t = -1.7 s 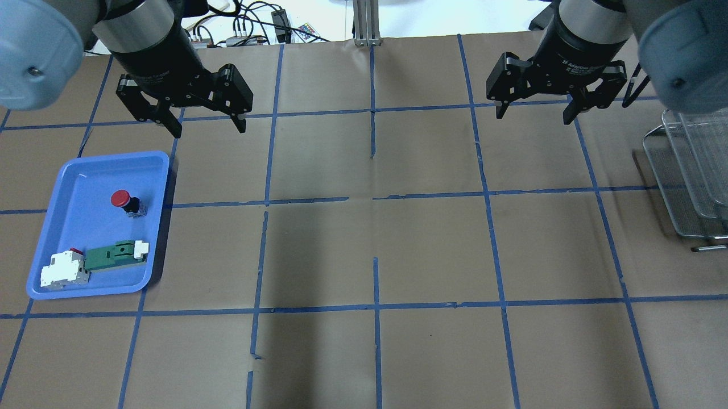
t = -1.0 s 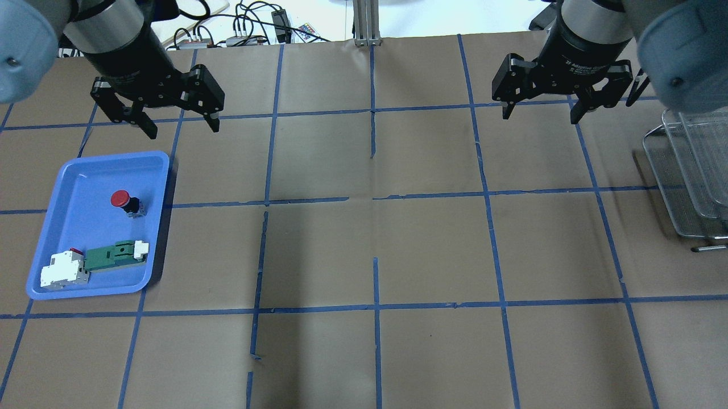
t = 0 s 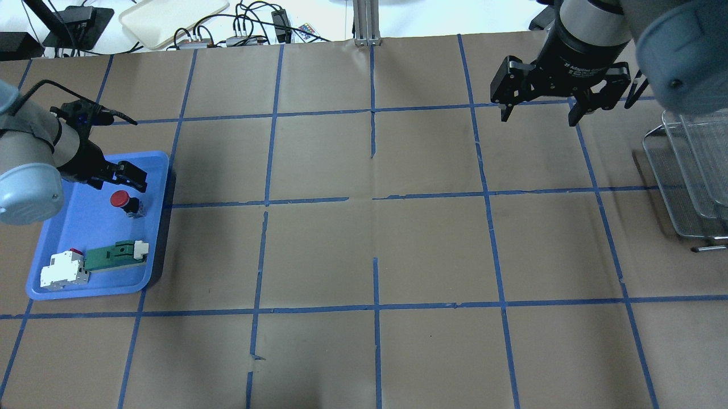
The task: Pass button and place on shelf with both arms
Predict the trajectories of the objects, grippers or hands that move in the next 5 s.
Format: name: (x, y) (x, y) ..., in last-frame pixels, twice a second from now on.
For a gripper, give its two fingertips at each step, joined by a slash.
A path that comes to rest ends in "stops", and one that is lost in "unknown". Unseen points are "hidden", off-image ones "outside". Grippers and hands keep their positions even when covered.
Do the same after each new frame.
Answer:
red push button: (125, 202) (126, 202) (126, 201) (137, 188) (214, 175) (315, 165) (396, 151) (453, 127) (484, 109) (505, 108) (517, 106)
robot's left gripper: (104, 186)/(144, 188) (109, 198)/(146, 200) (120, 198)/(138, 199) (125, 184)/(143, 185) (192, 167)/(209, 170) (307, 162)/(325, 157) (393, 157)/(407, 138) (445, 139)/(454, 113) (476, 116)/(481, 88) (495, 118)/(500, 89) (509, 117)/(513, 86)
robot's right gripper: (507, 117)/(569, 121) (507, 117)/(569, 121) (507, 117)/(569, 121) (507, 119)/(569, 123) (507, 118)/(569, 122) (495, 108)/(553, 115) (539, 103)/(586, 87) (568, 103)/(597, 72) (584, 137)/(595, 80) (571, 134)/(570, 69) (561, 141)/(559, 78)

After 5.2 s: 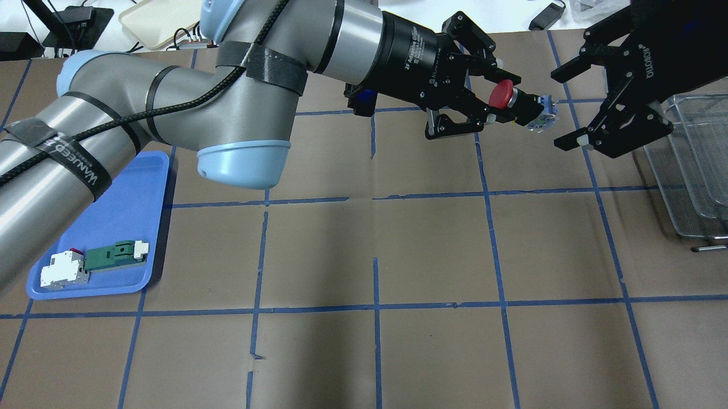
red push button: (522, 106) (522, 106) (522, 104) (522, 102) (521, 103) (520, 103) (546, 104) (599, 106) (663, 108) (727, 112) (727, 129)
robot's left gripper: (511, 116)/(516, 85) (511, 117)/(516, 86) (511, 115)/(516, 84) (512, 114)/(516, 82) (510, 115)/(515, 83) (510, 115)/(515, 83) (504, 123)/(512, 67) (468, 107)/(480, 33) (405, 101)/(421, 37) (354, 125)/(388, 78) (276, 134)/(332, 118)
robot's right gripper: (557, 143)/(554, 81) (549, 145)/(548, 84) (544, 153)/(543, 94) (531, 159)/(528, 99) (526, 146)/(524, 96) (522, 130)/(521, 106) (523, 127)/(522, 104) (560, 133)/(559, 113) (669, 124)/(671, 107) outside outside

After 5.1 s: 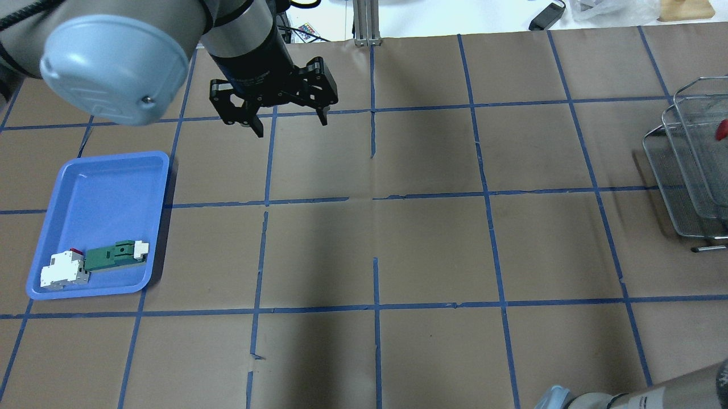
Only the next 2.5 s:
robot's left gripper: (267, 132)/(324, 119) (215, 113)/(274, 117) (207, 111)/(265, 120) (189, 104)/(246, 109) stops
robot's right gripper: outside outside outside (618, 129)/(651, 94) (550, 100)/(608, 83) (521, 96)/(584, 96)

